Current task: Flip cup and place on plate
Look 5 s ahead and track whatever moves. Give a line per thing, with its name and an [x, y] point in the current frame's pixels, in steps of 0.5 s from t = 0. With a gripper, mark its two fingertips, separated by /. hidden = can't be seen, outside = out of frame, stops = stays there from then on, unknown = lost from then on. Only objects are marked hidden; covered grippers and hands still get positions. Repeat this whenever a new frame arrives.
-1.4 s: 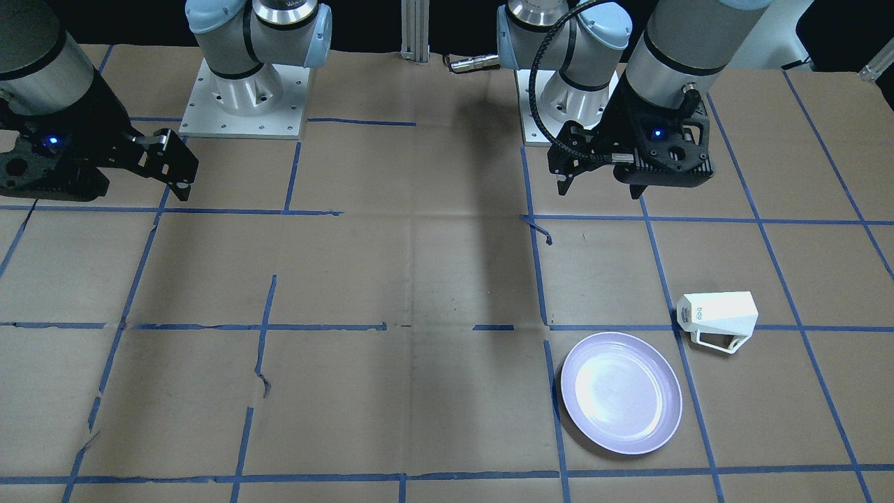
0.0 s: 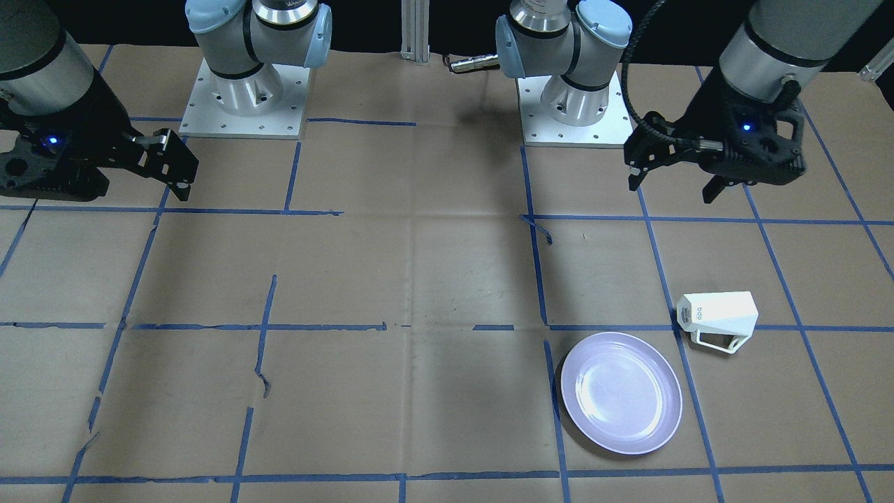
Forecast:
robot's left gripper: [706, 197]/[639, 186] [806, 163]/[740, 150] [881, 140]/[823, 125] [886, 180]/[845, 165] [850, 252]/[826, 236] [804, 288]/[790, 271] [776, 304]/[765, 285] [751, 310]/[742, 289] [732, 306]/[727, 291] [732, 302]/[730, 299] [743, 303]/[742, 301]

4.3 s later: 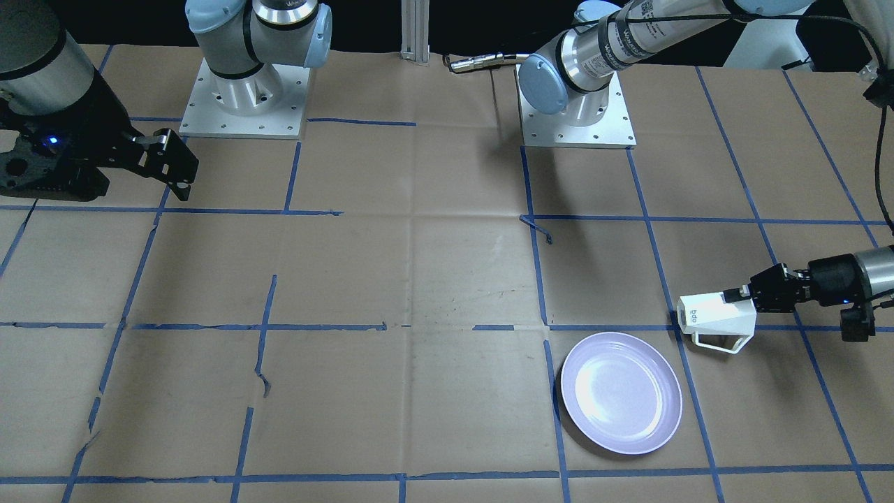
white faceted cup with handle: [718, 319] [728, 322] [738, 325] [691, 358] [649, 383] [638, 379] [629, 375] [629, 372] stops
robot's left gripper: [726, 303]/[724, 296] [743, 301]/[742, 299] [733, 312]/[729, 311] [682, 347]/[676, 346] [635, 358]/[629, 356] [619, 350]/[614, 347] [616, 350]/[611, 348] [616, 353]/[601, 344] [638, 355]/[587, 331] [641, 292]/[579, 279] [624, 225]/[558, 218]

